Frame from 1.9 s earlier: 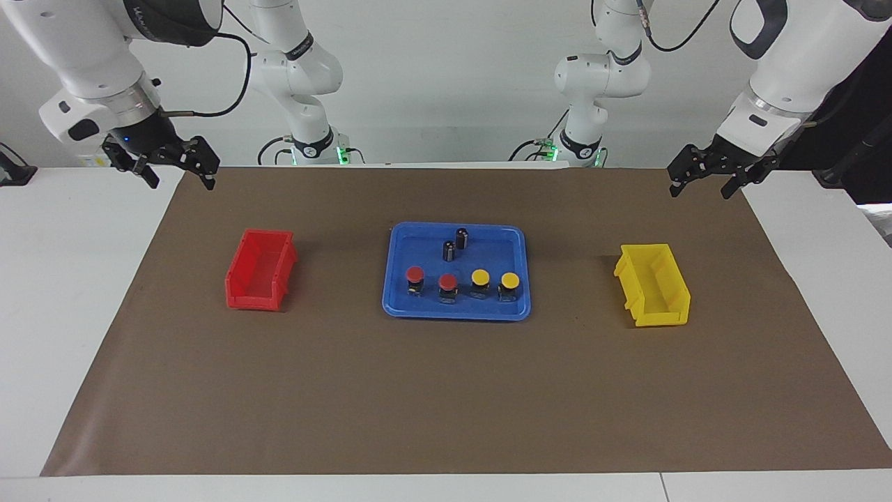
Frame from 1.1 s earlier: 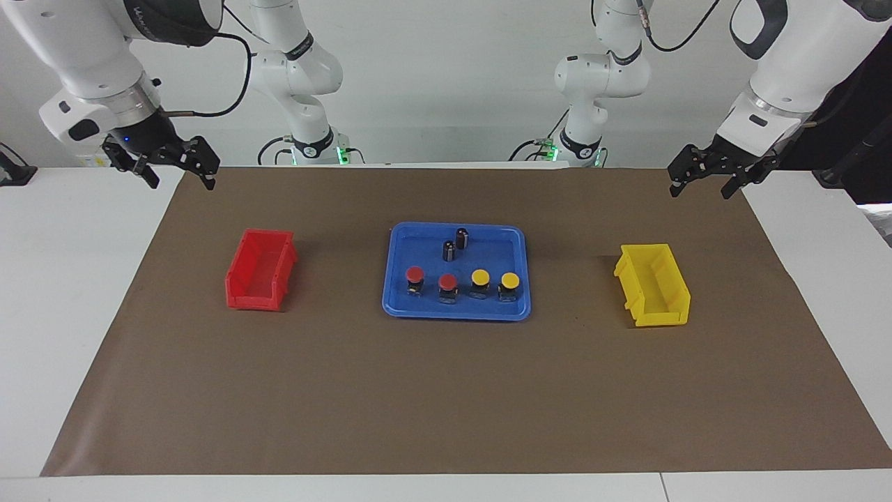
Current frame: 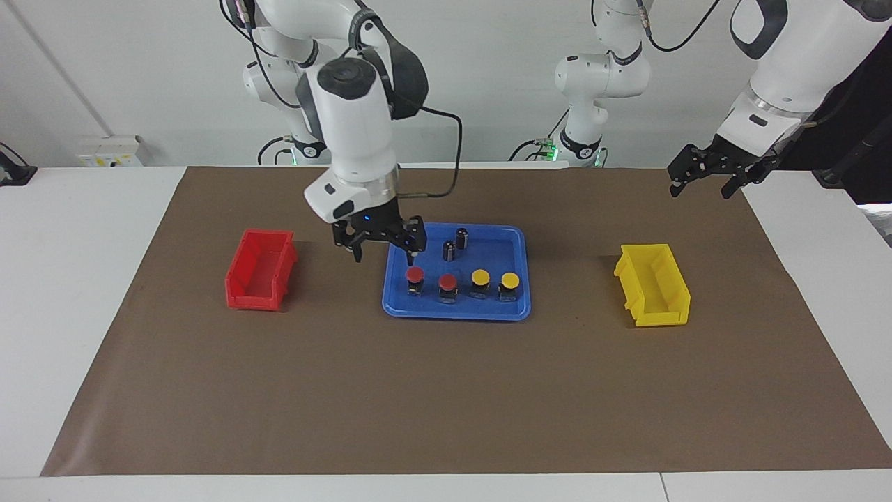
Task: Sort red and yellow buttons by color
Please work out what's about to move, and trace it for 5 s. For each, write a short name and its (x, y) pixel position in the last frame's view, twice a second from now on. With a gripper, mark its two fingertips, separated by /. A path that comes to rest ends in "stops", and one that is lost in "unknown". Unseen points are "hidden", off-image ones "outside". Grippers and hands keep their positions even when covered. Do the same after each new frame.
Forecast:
red push button: (415, 282) (415, 282) (415, 282) (415, 282) (415, 282) (409, 281) (358, 270) (269, 248) (258, 251) (262, 256) (265, 255)
yellow push button: (509, 286) (509, 286) (509, 286) (509, 286) (509, 286) (509, 286) (509, 286) (509, 286) (509, 286) (516, 283) (550, 270)
robot's left gripper: (677, 193)/(725, 194) (677, 193)/(725, 194) (677, 193)/(725, 194) (677, 193)/(725, 194) (678, 193)/(725, 194) (659, 221)/(704, 221) (550, 273)/(590, 270) (509, 296)/(538, 293) (498, 290)/(527, 288) (505, 289)/(521, 287) (541, 268)/(559, 265)
robot's right gripper: (361, 260)/(409, 263) (389, 279)/(431, 282) (386, 276)/(424, 279) (396, 277)/(428, 278) (400, 276)/(427, 277) (405, 278)/(422, 278) (335, 265)/(355, 265) (245, 245)/(264, 244) (244, 248)/(262, 246) (252, 254)/(269, 252) (257, 255)/(273, 253)

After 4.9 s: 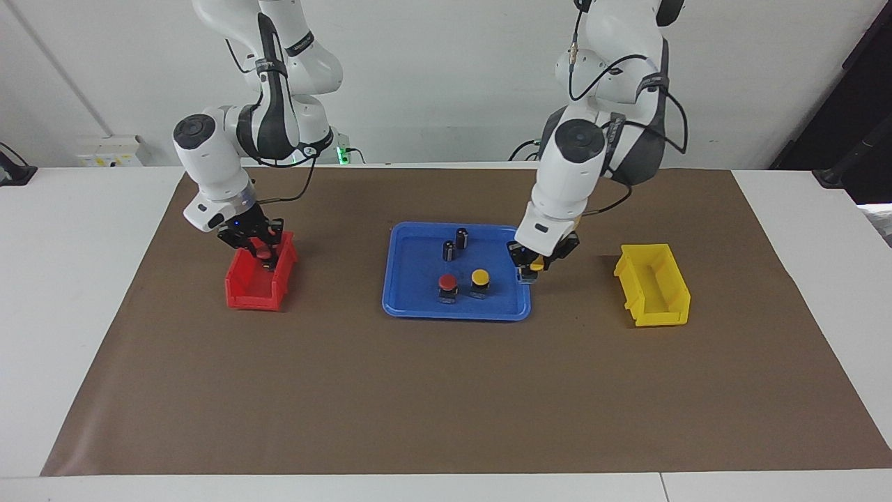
red push button: (447, 287) (447, 287) (447, 287) (447, 287) (447, 287) (447, 287) (447, 287) (449, 288) (434, 289) (343, 279) (247, 271)
yellow push button: (531, 269) (656, 272) (671, 271) (659, 268) (655, 268) stops
robot's left gripper: (525, 272)/(542, 268) (665, 271)/(681, 267) (676, 272)/(691, 268) (663, 270)/(678, 266) (648, 273)/(663, 270) (650, 269)/(673, 265) (677, 234)/(719, 231) (647, 241)/(690, 242) (649, 241)/(692, 242) (641, 229)/(687, 230) (503, 244)/(544, 242)
robot's right gripper: (257, 255)/(273, 253) (253, 255)/(279, 252) (243, 245)/(270, 242) (315, 238)/(349, 237) (402, 271)/(433, 273) (439, 286)/(468, 287) (430, 286)/(458, 288) (438, 281)/(461, 282) (434, 285)/(451, 287) (327, 262)/(346, 263) (225, 262)/(242, 261)

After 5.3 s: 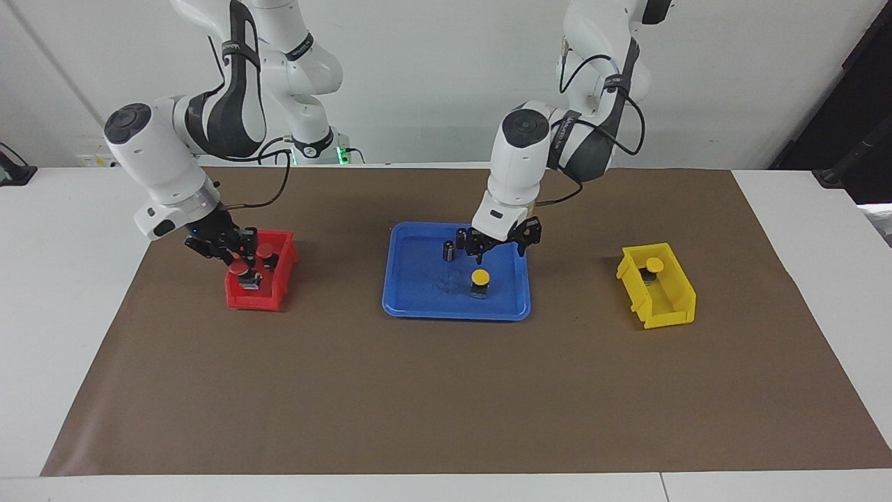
yellow push button: (479, 283) (479, 283) (479, 283) (503, 279) (532, 274) (643, 288) (688, 296) (679, 299) (669, 299) stops
robot's left gripper: (478, 262)/(517, 255) (463, 281)/(498, 273) (469, 286)/(498, 279) (471, 285)/(490, 281) (496, 274)/(512, 268) (650, 290)/(666, 281) (700, 296)/(711, 285) (679, 294)/(690, 285) (668, 298)/(680, 289) (666, 304)/(678, 295) (666, 304)/(680, 295)
robot's right gripper: (235, 266)/(252, 265) (244, 267)/(260, 266) (243, 268)/(260, 267) (239, 268)/(263, 266) (225, 257)/(253, 255) (189, 224)/(235, 220) (149, 185)/(199, 183) (153, 192)/(203, 190) (154, 191)/(204, 190) (163, 192)/(214, 190) (169, 193)/(220, 190)

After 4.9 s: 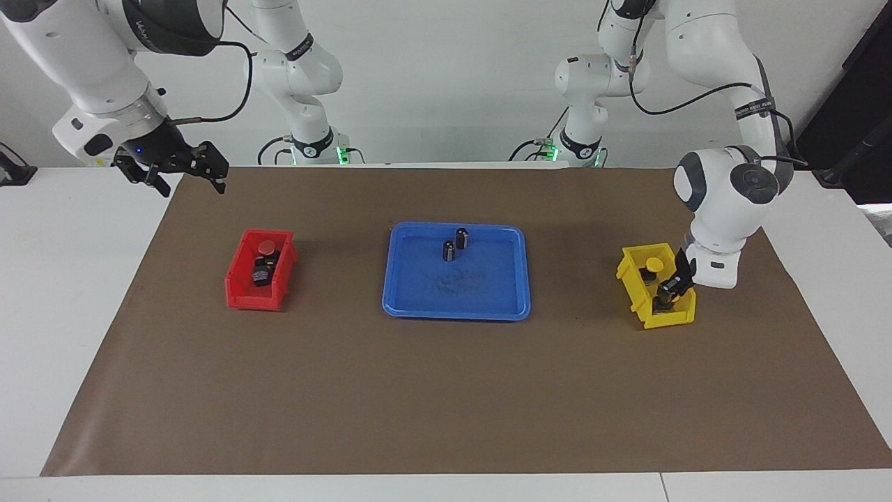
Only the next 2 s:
robot's left gripper: (665, 304)/(679, 295) (673, 298)/(692, 286) (672, 268)/(713, 256) (689, 225)/(737, 223) (691, 210)/(742, 212)

